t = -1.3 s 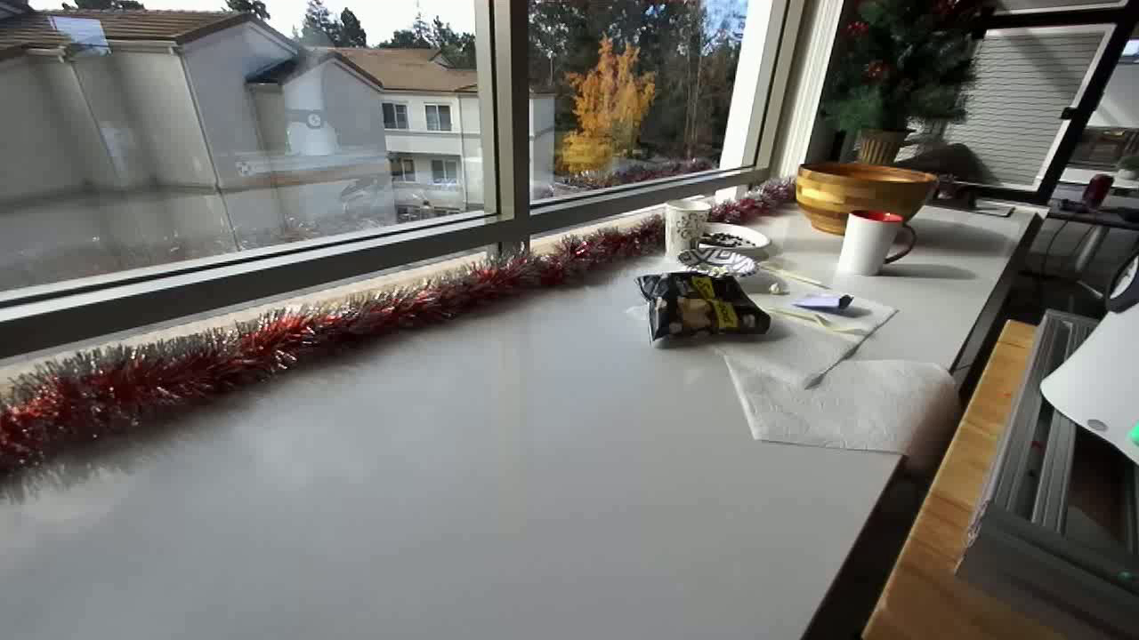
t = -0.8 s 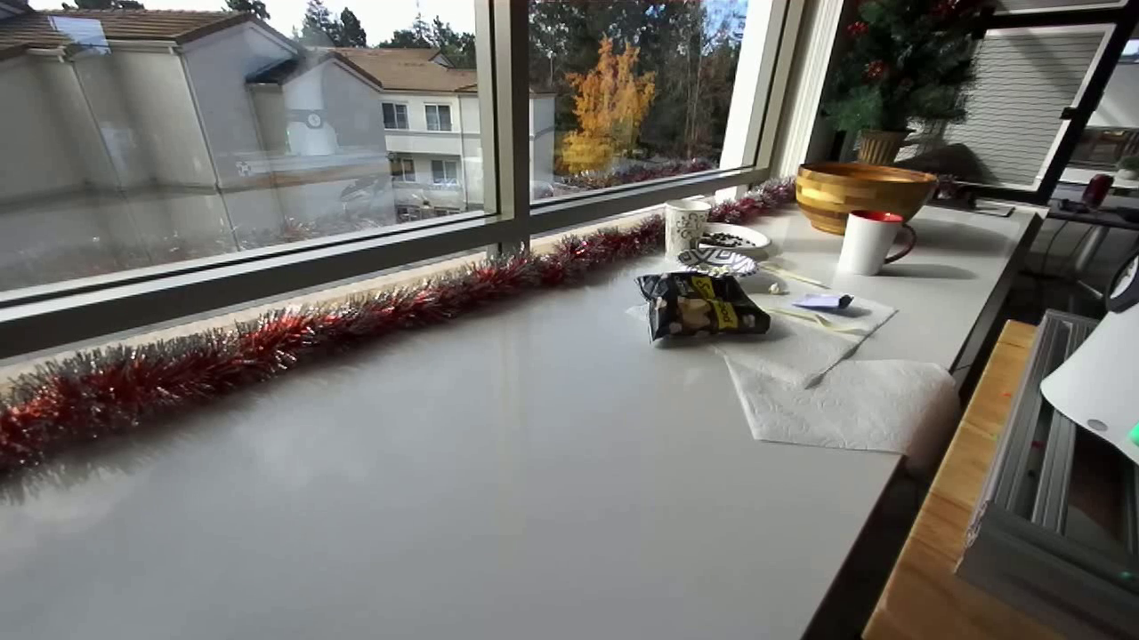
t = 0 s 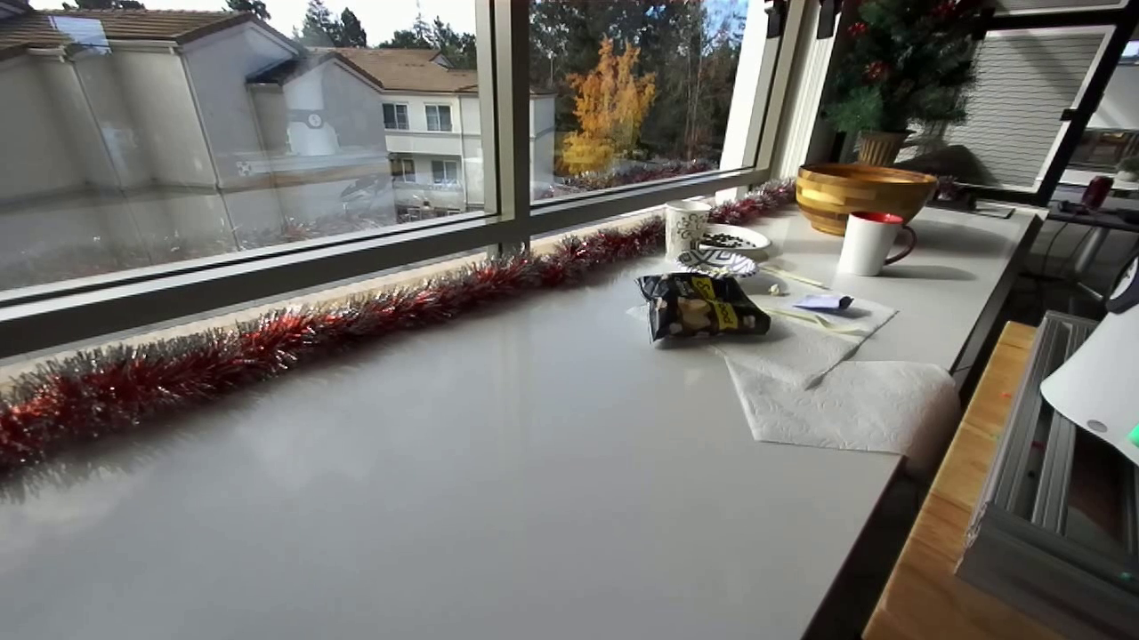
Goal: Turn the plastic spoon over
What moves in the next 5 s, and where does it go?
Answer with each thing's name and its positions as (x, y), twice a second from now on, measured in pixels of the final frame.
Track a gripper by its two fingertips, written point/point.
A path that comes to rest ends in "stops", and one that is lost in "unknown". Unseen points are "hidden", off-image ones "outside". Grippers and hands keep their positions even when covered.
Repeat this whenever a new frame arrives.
gripper: (824, 39)/(777, 40) (825, 114)/(771, 118) (852, 171)/(798, 182) (866, 208)/(813, 224) (867, 214)/(814, 230) (844, 228)/(796, 246) (844, 244)/(800, 266) (840, 263)/(804, 282) (836, 266)/(802, 285) (825, 282)/(803, 293) (824, 281)/(808, 289)

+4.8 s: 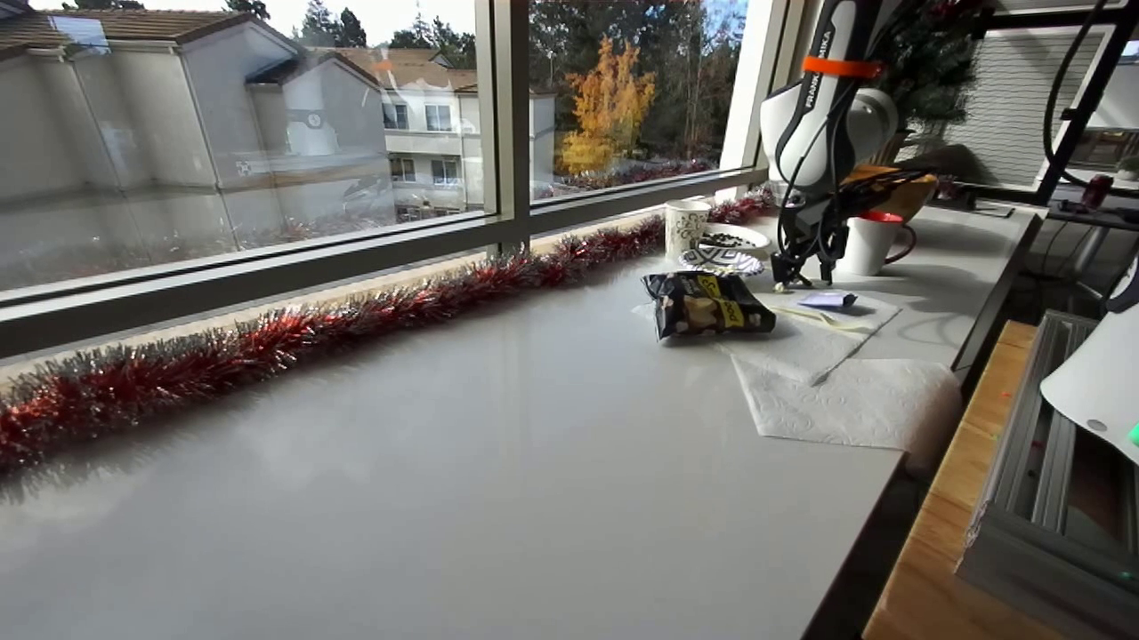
pale plastic spoon: (797, 276) (802, 276) (806, 274) (811, 271) (817, 267) (819, 264) (815, 264) (815, 263) (814, 264) (819, 271) (825, 277)
white paper napkin: (795, 329) (800, 327) (805, 324) (810, 322) (814, 319) stops
gripper: (825, 282)/(807, 290) (823, 281)/(809, 287) (819, 280)/(812, 283) (816, 278)/(813, 280) (829, 267)/(825, 269) (826, 268)/(822, 269) (821, 271)/(817, 272) (821, 267)/(817, 268) (823, 272)/(819, 271) (833, 276)/(828, 275) (842, 276)/(830, 274)

